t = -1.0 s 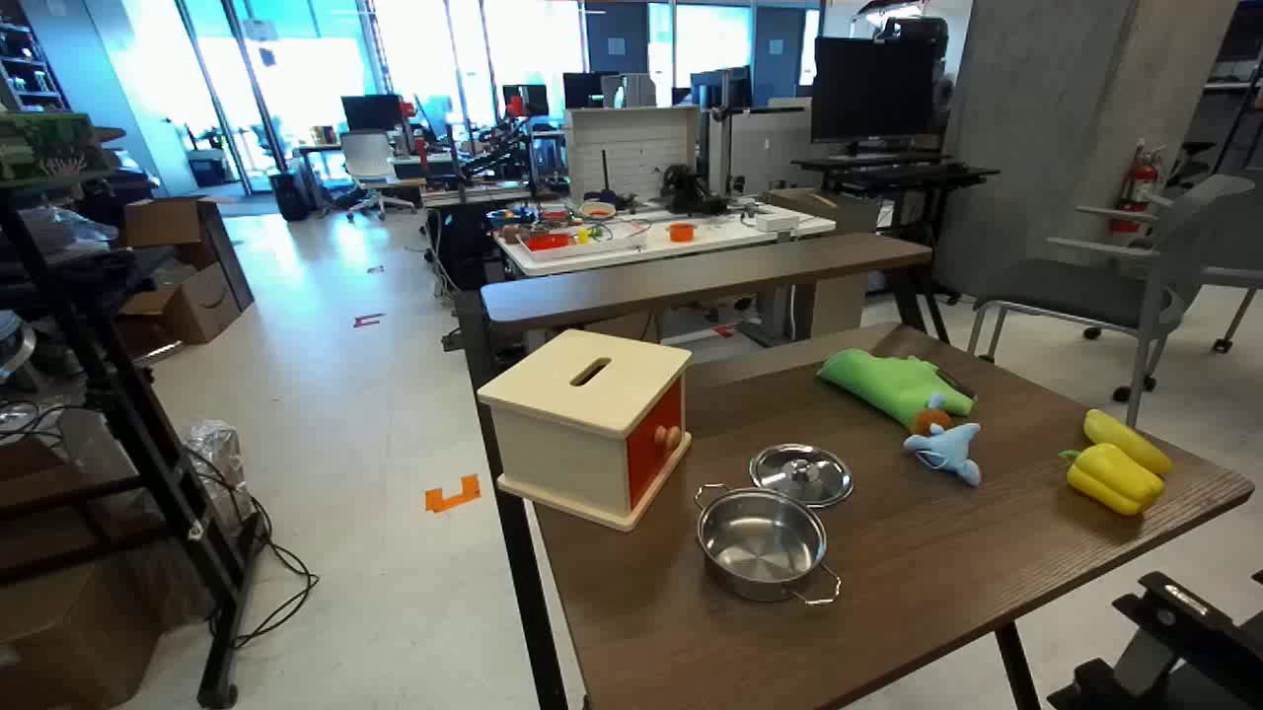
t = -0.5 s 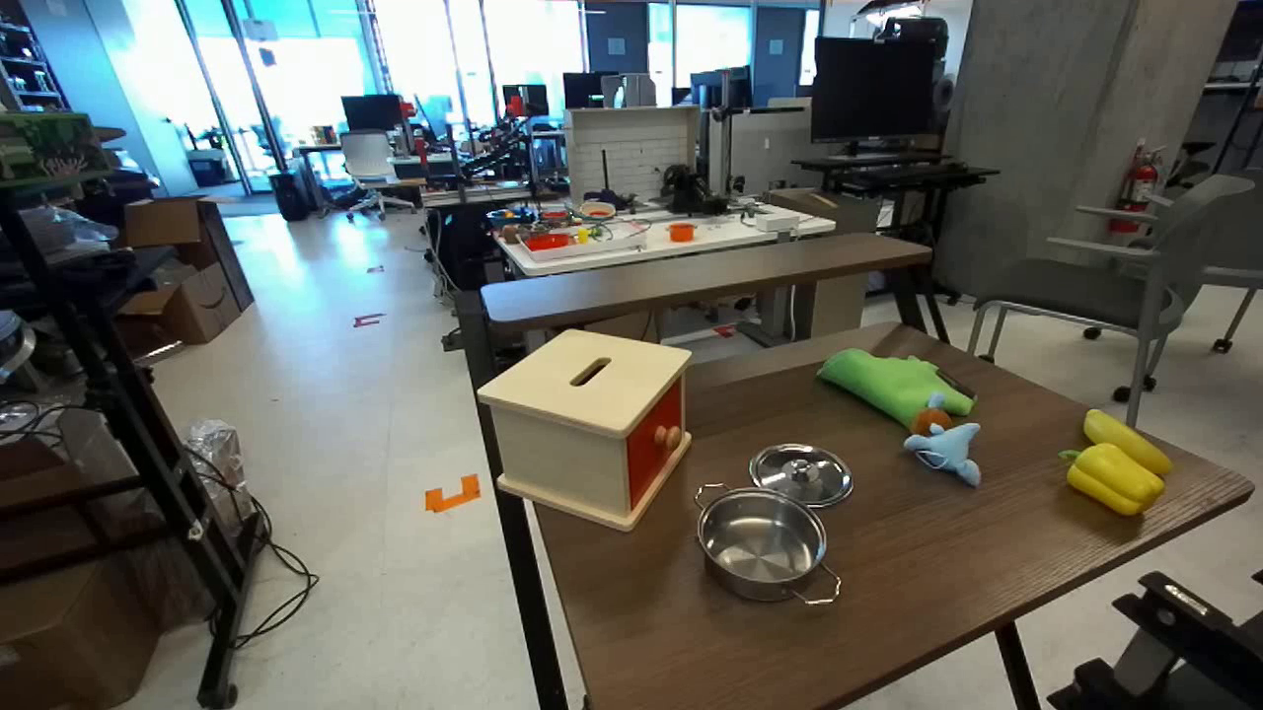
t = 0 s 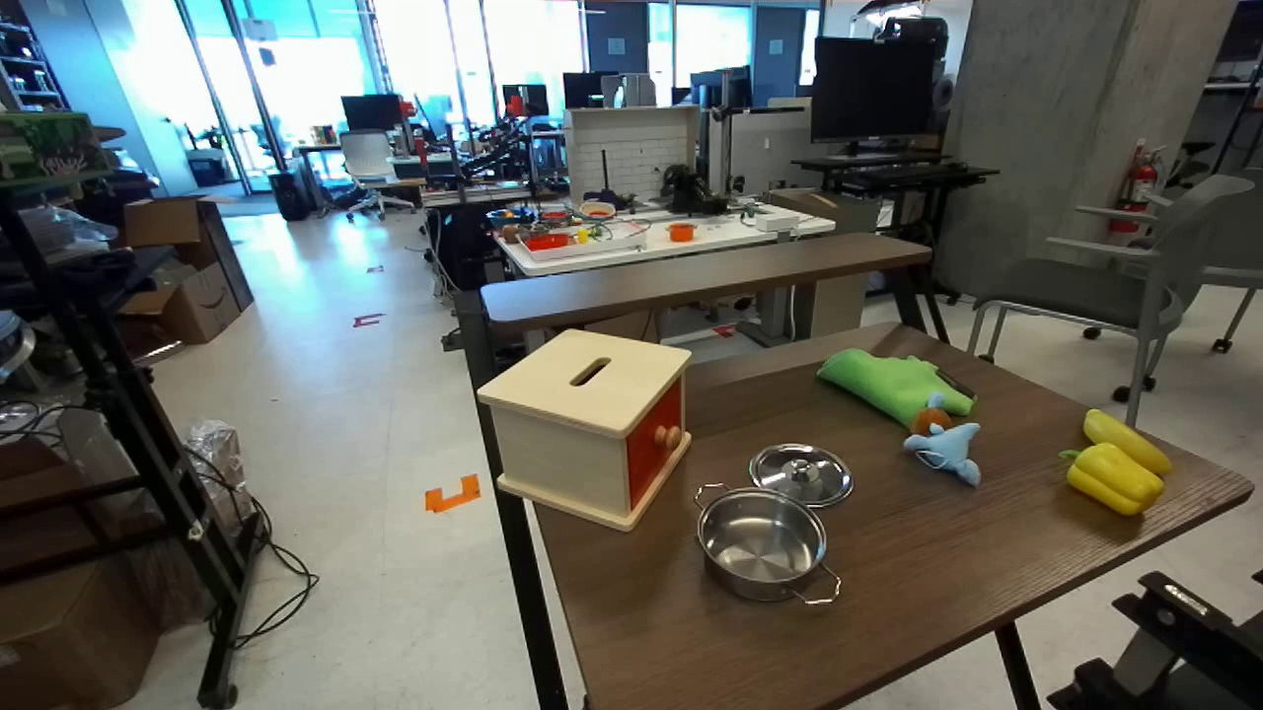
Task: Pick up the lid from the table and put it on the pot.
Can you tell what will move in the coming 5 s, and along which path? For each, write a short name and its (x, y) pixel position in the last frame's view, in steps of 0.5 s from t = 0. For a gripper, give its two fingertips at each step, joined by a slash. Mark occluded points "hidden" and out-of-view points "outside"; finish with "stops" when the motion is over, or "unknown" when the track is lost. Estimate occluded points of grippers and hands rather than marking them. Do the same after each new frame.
round steel pot lid: (801, 475) (801, 475) (801, 475) (801, 475) (801, 475) (801, 475) (801, 475) (801, 475) (800, 475) (808, 467) (816, 454)
gripper: outside outside (1165, 288)/(1124, 322) (1034, 355)/(1001, 398) (937, 373)/(903, 415) (872, 394)/(837, 436) (849, 426)/(815, 469) (827, 440)/(794, 484) (816, 460)/(797, 485) (814, 462)/(807, 471) (828, 446)/(821, 455)

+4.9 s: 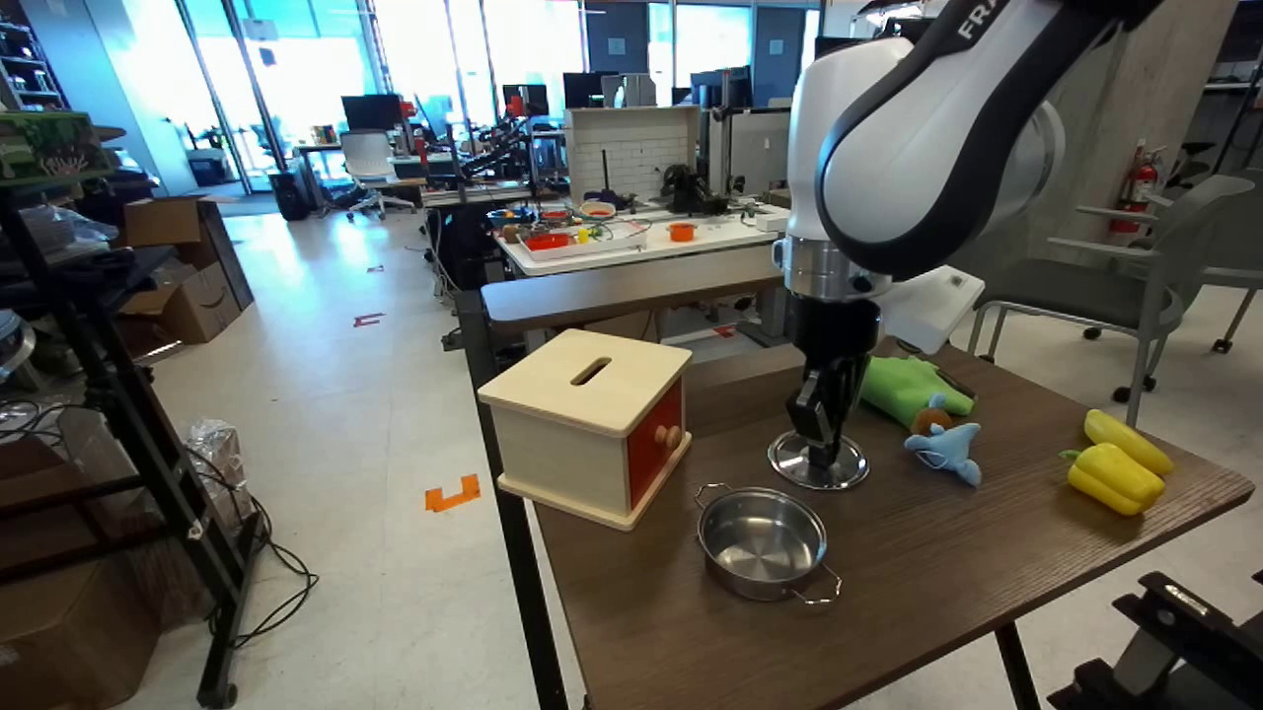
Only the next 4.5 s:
round steel pot lid: (817, 460) (812, 439) (803, 422) (794, 441) (785, 459) (778, 488) (771, 518) (757, 528) stops
gripper: (828, 452)/(820, 461) (822, 429)/(815, 438) (812, 413)/(806, 423) (800, 423)/(795, 436) (792, 446)/(789, 460) (789, 467)/(787, 482) (776, 499)/(775, 515) (766, 511)/(766, 527) (763, 500)/(763, 539) (760, 448)/(756, 519)

